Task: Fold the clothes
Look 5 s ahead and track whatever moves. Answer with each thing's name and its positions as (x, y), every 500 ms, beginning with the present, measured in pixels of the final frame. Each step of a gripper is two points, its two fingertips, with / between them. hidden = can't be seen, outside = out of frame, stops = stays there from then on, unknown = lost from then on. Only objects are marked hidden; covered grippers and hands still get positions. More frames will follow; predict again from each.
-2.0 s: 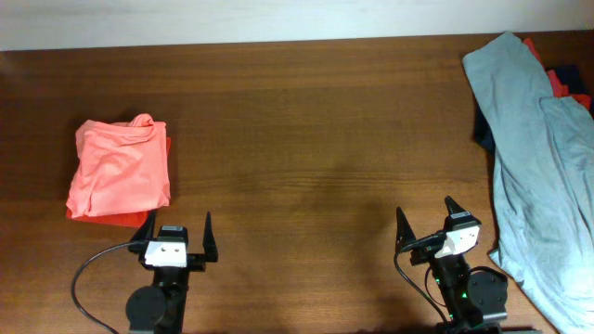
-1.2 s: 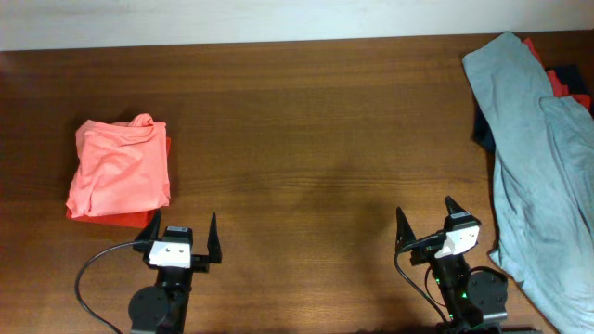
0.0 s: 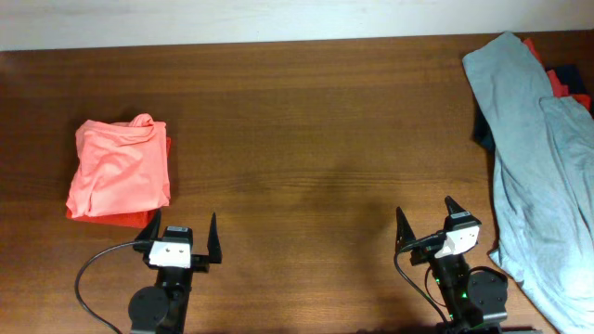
light blue t-shirt: (542, 176) (542, 176) (542, 176) (542, 176) (542, 176) (542, 176) (542, 176) (543, 176) (533, 169) (486, 157) (432, 157)
red shirt with white lettering: (562, 167) (562, 167) (562, 167) (562, 167) (562, 167) (562, 167) (562, 167) (562, 167) (562, 167) (553, 169) (538, 173)
dark navy garment: (538, 130) (538, 130) (538, 130) (538, 130) (538, 130) (538, 130) (538, 130) (538, 130) (538, 130) (530, 137) (518, 147)
robot's left gripper: (159, 211)/(210, 214) (159, 211)/(210, 214) (160, 214)/(210, 217) (152, 207)/(205, 210) (161, 192)/(212, 197) (166, 193)/(216, 198) stops
robot's right gripper: (399, 209)/(445, 198) (399, 209)/(445, 198) (400, 211)/(446, 202) (424, 202)/(475, 200) (424, 182)/(475, 186) (481, 220)/(520, 253) (488, 236)/(523, 267) (503, 254)/(507, 258) (472, 232)/(473, 232) (362, 171)/(362, 170) (288, 154)/(311, 141)

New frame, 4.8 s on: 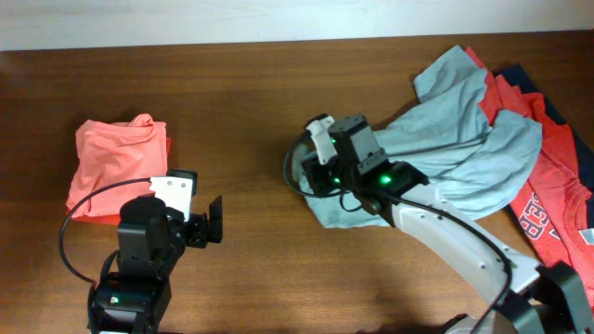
light blue t-shirt: (438, 156) (422, 159) (416, 160) (416, 160) (416, 160) (403, 150) (347, 122) (314, 108) stops
robot's left gripper: (166, 192)/(216, 198) (166, 180)/(217, 186) (225, 161)/(265, 171) (271, 171)/(305, 180) (292, 170)/(292, 170) (288, 155)/(288, 155) (176, 100)/(204, 92) (260, 148)/(299, 149) (314, 169)/(350, 166) (325, 159)/(354, 155) (323, 153)/(347, 148)
robot's right gripper: (304, 165)/(307, 163) (333, 137)/(374, 127) (427, 161)/(475, 169) (430, 167)/(478, 177) (430, 168)/(478, 177) (430, 169)/(478, 178) stops

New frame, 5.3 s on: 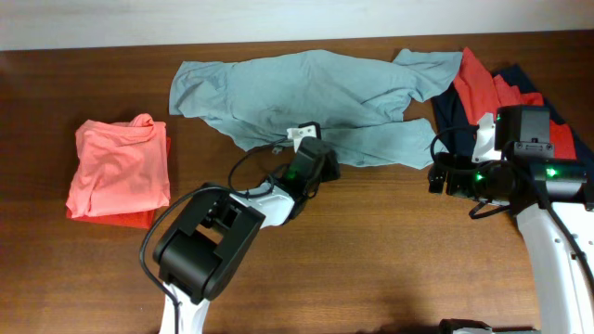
light blue t-shirt: (314, 108) (314, 108) (314, 108) (314, 108) (313, 110) (312, 114) (297, 133) (293, 135) stops
robot's left gripper: (327, 152)/(333, 151) (319, 155)/(319, 155) (273, 148)/(277, 147) (306, 159)/(323, 156) (324, 148)/(324, 148) (284, 172)/(284, 172) (195, 184)/(216, 178) (213, 206)/(247, 196) (239, 223)/(268, 210) (245, 220)/(271, 204) (260, 205)/(260, 205)

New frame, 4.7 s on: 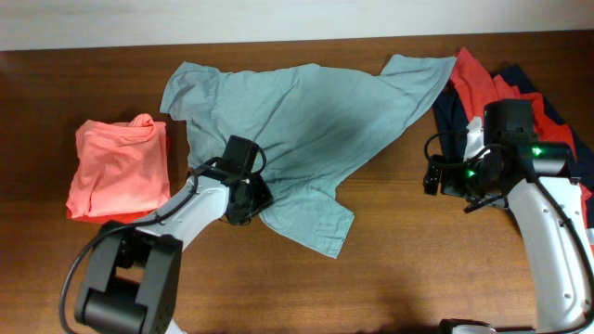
light blue t-shirt: (292, 135) (291, 136) (269, 160) (260, 169) (260, 169) (260, 169) (260, 169) (265, 161) (316, 158) (322, 185) (309, 153)
robot's left gripper: (253, 211)/(268, 200) (255, 215)/(255, 215) (191, 233)/(191, 233) (175, 240)/(175, 240) (174, 236)/(174, 236) (174, 236)/(174, 236) (174, 236)/(174, 236) (163, 202)/(163, 202) (115, 144)/(115, 144) (92, 135)/(92, 135) (145, 28)/(145, 28)
robot's right gripper: (425, 181)/(472, 191) (425, 181)/(472, 191) (425, 169)/(471, 179) (407, 157)/(446, 165) (401, 149)/(434, 156) (407, 145)/(428, 150) (419, 147)/(420, 147) (447, 130)/(448, 130) (552, 104)/(552, 104) (562, 107)/(563, 107) (487, 67)/(488, 67)

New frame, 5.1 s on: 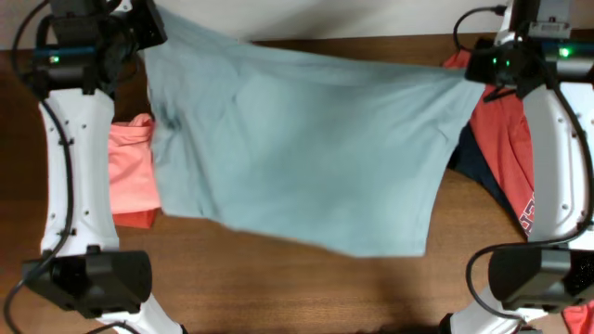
light blue t-shirt: (306, 144) (309, 110) (316, 121) (316, 156) (316, 156) (314, 152) (313, 148) (313, 148) (313, 148) (314, 141) (315, 131)
robot's left gripper: (152, 14)/(152, 14) (132, 10)/(132, 10) (186, 154)/(186, 154) (192, 227)/(192, 227) (192, 215)/(192, 215) (190, 188)/(196, 186) (182, 204)/(198, 201) (188, 209)/(200, 206) (195, 213)/(195, 213) (179, 173)/(179, 173) (181, 158)/(181, 158)
robot's right gripper: (485, 64)/(486, 64) (548, 40)/(549, 40) (483, 155)/(484, 155) (467, 213)/(467, 213) (464, 206)/(465, 206) (459, 187)/(459, 187) (458, 187)/(458, 187) (458, 188)/(458, 188) (458, 188)/(458, 188) (461, 183)/(461, 183) (462, 158)/(463, 158)

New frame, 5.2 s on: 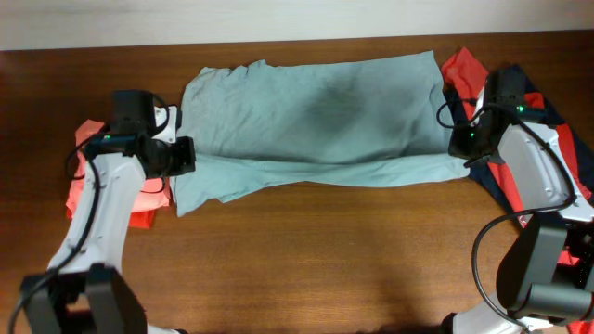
robot's left gripper: (186, 160)/(186, 160) (185, 143)/(185, 143) (188, 149)/(188, 149) (182, 142)/(182, 142) (174, 150)/(194, 146) (186, 159)/(194, 158) (196, 172)/(211, 170) (195, 179)/(212, 176) (184, 192)/(204, 189) (169, 191)/(190, 186) (177, 198)/(194, 195)
robot's right gripper: (464, 148)/(464, 148) (457, 142)/(460, 143) (450, 132)/(453, 133) (443, 125)/(450, 127) (434, 135)/(451, 140) (438, 131)/(454, 134) (438, 137)/(454, 139) stops

